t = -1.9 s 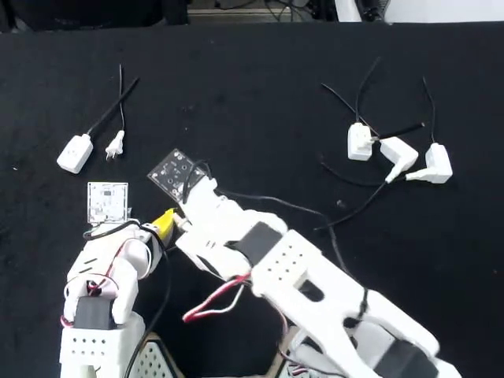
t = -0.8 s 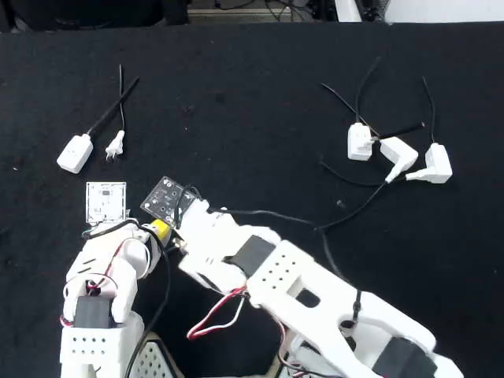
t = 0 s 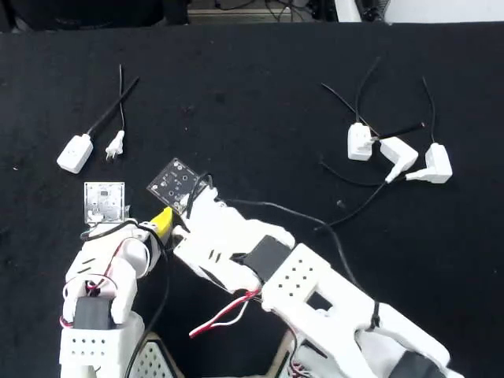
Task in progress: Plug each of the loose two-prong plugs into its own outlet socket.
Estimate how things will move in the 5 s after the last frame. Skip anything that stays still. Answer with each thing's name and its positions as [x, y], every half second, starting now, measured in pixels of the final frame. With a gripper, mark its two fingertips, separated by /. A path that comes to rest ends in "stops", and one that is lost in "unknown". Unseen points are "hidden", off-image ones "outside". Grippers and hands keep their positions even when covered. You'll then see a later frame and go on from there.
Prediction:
white two-prong plug with black cord: [184, 234] hidden hidden hidden [225, 207] [225, 207] [224, 207] [224, 210] [229, 208] [225, 211] [225, 211]
left gripper: [171, 207]/[165, 214] [174, 209]/[168, 217] [174, 209]/[168, 217] [165, 209]/[159, 216] [157, 208]/[150, 215] stops
right gripper: [180, 239]/[189, 227] [220, 226]/[232, 216] [254, 213]/[266, 205] [236, 213]/[250, 206] [219, 213]/[233, 206] [218, 213]/[232, 206] [218, 213]/[232, 206] [218, 216]/[232, 209] [223, 213]/[237, 207] [219, 217]/[233, 210] [219, 217]/[233, 210]

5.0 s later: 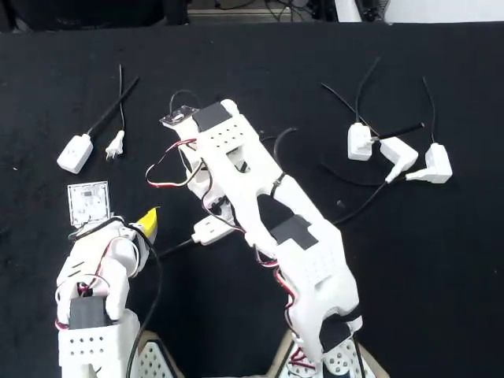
white outlet socket with black cord: [212, 228] [203, 240] [202, 243] [202, 244] [210, 237] [220, 230] [219, 235] [224, 238] [239, 205] [248, 185] hidden
white two-prong plug with black cord: [225, 211] [214, 223] [212, 226] [210, 227] [218, 221] [229, 216] [223, 221] hidden hidden hidden hidden
white socket with inserted plug: [360, 140] [360, 140] [360, 140] [360, 140] [360, 140] [360, 140] [360, 140] [360, 140] [360, 140] [355, 141] [342, 143]
left gripper: [157, 208]/[150, 215] [157, 208]/[150, 215] [153, 207]/[147, 214] [150, 206]/[144, 213] [150, 206]/[144, 213] [149, 206]/[143, 213] [141, 205]/[135, 213] [130, 205]/[124, 213] stops
right gripper: [219, 217]/[233, 210] [209, 228]/[222, 220] [206, 232]/[220, 223] [205, 232]/[218, 224] [212, 227]/[226, 220] [223, 222]/[237, 215] [220, 231]/[231, 221] [230, 238]/[235, 225] [245, 209]/[255, 197] [274, 183]/[286, 174] [324, 164]/[337, 157]

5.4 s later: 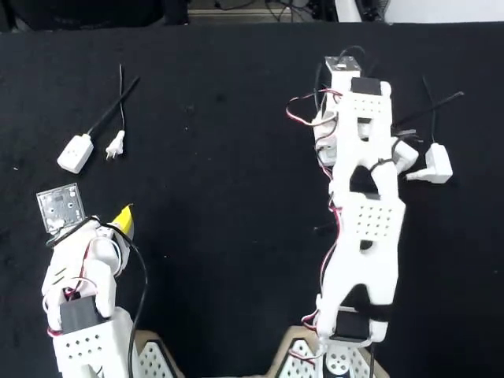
white outlet socket with black cord: [77, 151] [77, 151] [77, 151] [77, 151] [77, 151] [77, 151] [77, 151] [76, 151] [74, 151] [72, 151] [48, 155]
left gripper: [130, 205]/[124, 213] [130, 205]/[124, 213] [130, 205]/[124, 213] [130, 205]/[124, 213] [127, 202]/[119, 209] [114, 190]/[93, 193] [101, 178]/[67, 176] [94, 168]/[57, 164] [91, 160]/[57, 155] [89, 151]/[57, 147] [64, 148]/[35, 147]
right gripper: [363, 148]/[378, 143] [356, 141]/[381, 138] [349, 133]/[385, 134] [301, 165]/[334, 162] [240, 212]/[263, 202] [240, 220]/[259, 210] [240, 227]/[255, 217] stops

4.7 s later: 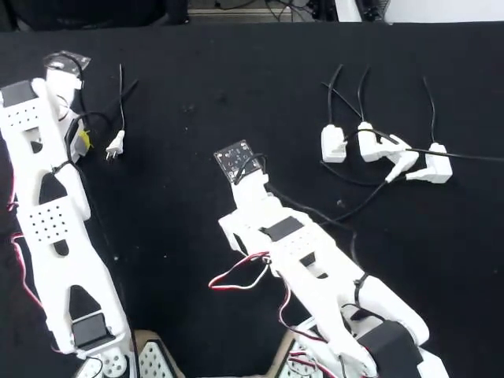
white outlet socket with black cord: [71, 151] [33, 158] hidden [67, 246] [133, 250] [131, 251] [131, 251] [145, 257] [159, 263] [143, 253] [119, 238]
white two-prong plug with black cord: [116, 143] [116, 143] [116, 143] [116, 143] [145, 129] stops
left gripper: [87, 148]/[57, 143] [49, 147]/[20, 150] [9, 198]/[0, 206] [86, 235]/[55, 235] [154, 249]/[124, 239] [135, 233]/[105, 230] [113, 247]/[85, 243] [142, 250]/[115, 245] [172, 253]/[145, 247] [152, 255]/[129, 243] [123, 249]/[104, 233]
right gripper: [239, 230]/[253, 220] [239, 230]/[253, 220] [239, 230]/[253, 220] [243, 224]/[256, 216] [264, 218]/[277, 211] [264, 218]/[277, 211] [264, 218]/[277, 211] [271, 216]/[285, 210] [278, 213]/[292, 208] stops

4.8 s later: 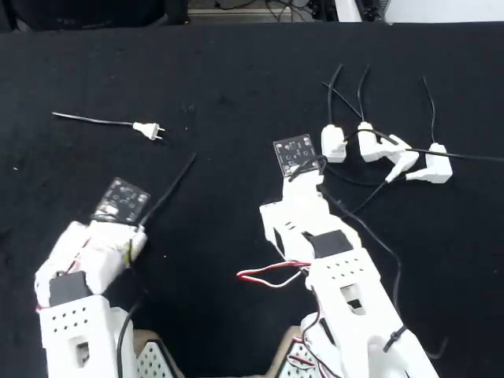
white outlet socket with black cord: [128, 245] [105, 227] [104, 228] [102, 230] [72, 207] [55, 186] [52, 180] [59, 183] [76, 182] [76, 182] [105, 195]
left gripper: [132, 257]/[112, 240] [110, 238]/[91, 221] [119, 252]/[88, 235] [121, 239]/[88, 221] [87, 213]/[61, 195] [46, 169]/[17, 175] [37, 163]/[10, 177] [43, 171]/[12, 189] [72, 178]/[28, 202] [54, 156]/[16, 175] [84, 177]/[61, 191]

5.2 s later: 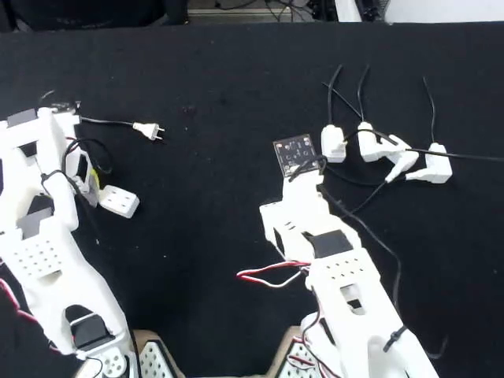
white outlet socket with black cord: [117, 200] [124, 194] [126, 192] [132, 195] [165, 211] stops
white two-prong plug with black cord: [145, 129] [145, 129] [145, 129] [145, 129] [145, 129] [145, 129] [145, 130] [143, 133] [128, 157] [120, 166] [117, 181]
left gripper: [97, 185]/[79, 197] [110, 182]/[94, 195] [109, 172]/[91, 183] [119, 186]/[102, 196] [143, 195]/[126, 199] [117, 150]/[97, 162] [129, 108]/[109, 134] [135, 118]/[124, 134] [126, 139]/[117, 150] [117, 153]/[108, 160] [114, 167]/[105, 173]

